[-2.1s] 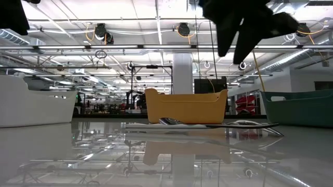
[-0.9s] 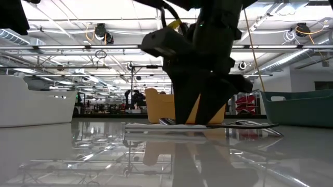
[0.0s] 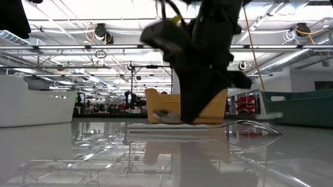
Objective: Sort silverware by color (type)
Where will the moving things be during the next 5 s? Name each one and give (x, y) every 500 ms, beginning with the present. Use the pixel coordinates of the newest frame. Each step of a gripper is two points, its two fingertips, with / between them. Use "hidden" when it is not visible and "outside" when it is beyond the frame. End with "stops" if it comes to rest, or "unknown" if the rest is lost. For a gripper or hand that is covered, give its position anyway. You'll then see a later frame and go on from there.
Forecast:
metal spoon: (217, 118) (151, 43) hidden hidden hidden hidden hidden hidden hidden hidden hidden
robot's left gripper: (25, 38)/(26, 33) (26, 36)/(27, 30) outside outside outside outside outside outside outside outside (13, 23)/(13, 23)
robot's right gripper: (188, 128)/(189, 128) (136, 63)/(136, 63) outside outside outside outside outside outside outside outside outside

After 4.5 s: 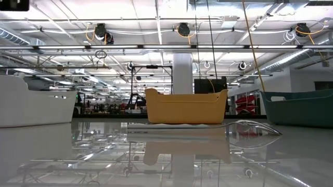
metal fork: (204, 127) (204, 127) (204, 127) (204, 127) (204, 127) (204, 127) (204, 127) (203, 128) (203, 127) (159, 19) hidden
robot's left gripper: outside (13, 23)/(13, 23) outside outside outside (1, 60)/(5, 55) (12, 50)/(15, 44) (17, 48)/(20, 41) (23, 47)/(26, 40) stops
robot's right gripper: outside outside outside outside/(165, 7) (171, 9)/(178, 24) (186, 72)/(190, 83) (215, 121)/(212, 119) (226, 161)/(222, 155) (215, 142)/(215, 142) (162, 34)/(162, 34) outside

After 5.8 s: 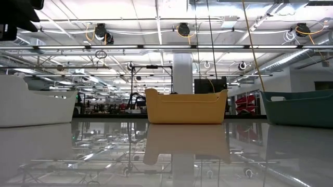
robot's left gripper: (34, 31)/(36, 22) (34, 31)/(36, 22) (46, 26)/(47, 17) (59, 23)/(60, 14) (61, 22)/(61, 14) (61, 22)/(61, 14) outside outside outside outside outside
robot's right gripper: outside (308, 24)/(308, 24) (332, 37)/(332, 37) outside (330, 55)/(331, 55) (328, 73)/outside (270, 31)/(277, 36) outside outside outside outside

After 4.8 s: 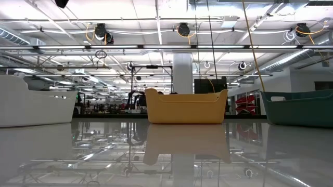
robot's left gripper: outside (98, 17)/(98, 17) (89, 11)/(89, 10) outside (58, 32)/(58, 31) (46, 45)/(46, 45) (45, 27)/(45, 26) (52, 13)/(52, 13) (60, 23)/(60, 23) (62, 29)/(62, 29) (71, 40)/(71, 40)
robot's right gripper: outside (265, 1)/(265, 1) (278, 22)/(278, 22) (285, 15)/(285, 15) (294, 13)/(294, 13) (301, 37)/(301, 37) (305, 50)/(305, 50) (282, 58)/(282, 58) (263, 57)/(263, 57) (278, 53)/(278, 53) (278, 45)/(278, 45)

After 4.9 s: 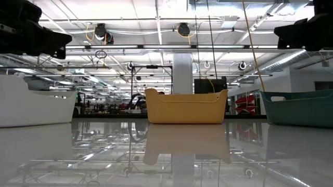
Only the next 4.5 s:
robot's right gripper: (279, 45)/(279, 45) (279, 46)/(279, 46) (271, 49)/(271, 49) (266, 53)/(266, 53) stops

